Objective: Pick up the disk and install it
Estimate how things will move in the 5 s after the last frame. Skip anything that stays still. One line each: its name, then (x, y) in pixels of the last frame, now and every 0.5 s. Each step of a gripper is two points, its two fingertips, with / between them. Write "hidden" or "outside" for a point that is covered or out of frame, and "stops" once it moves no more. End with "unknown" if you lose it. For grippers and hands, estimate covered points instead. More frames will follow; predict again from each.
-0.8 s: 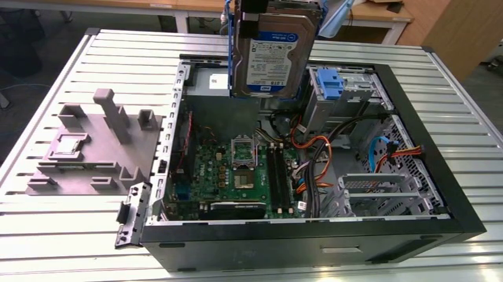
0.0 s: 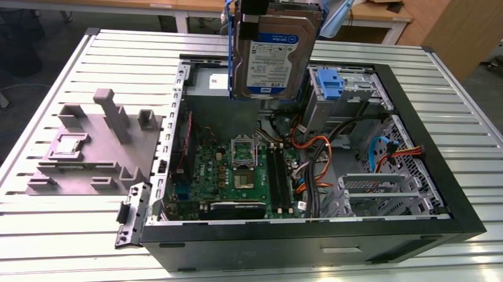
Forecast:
hard disk in blue caddy: (272, 52) (272, 55) (272, 56) (272, 57) (273, 58) (276, 58) (278, 59) (279, 59) (279, 60) (279, 61) (281, 65)
gripper: (247, 26)/(247, 39) (247, 29)/(247, 41) (247, 30)/(247, 42) (247, 30)/(248, 42) (247, 31)/(248, 44) (248, 31)/(248, 44) (252, 31)/(253, 44) (254, 32)/(255, 44) (254, 32)/(255, 44) (254, 33)/(255, 46) (254, 36)/(255, 49)

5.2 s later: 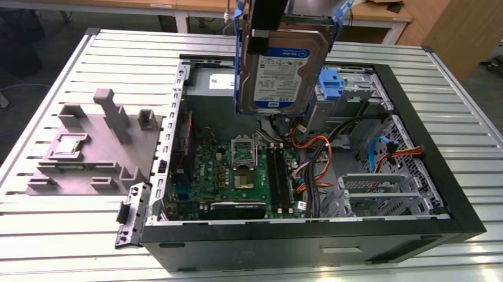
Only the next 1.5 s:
hard disk in blue caddy: (281, 67) (283, 74) (290, 78) (300, 79)
gripper: (254, 38)/(256, 51) (255, 46)/(256, 60) (260, 51)/(262, 65) (272, 52)/(275, 67)

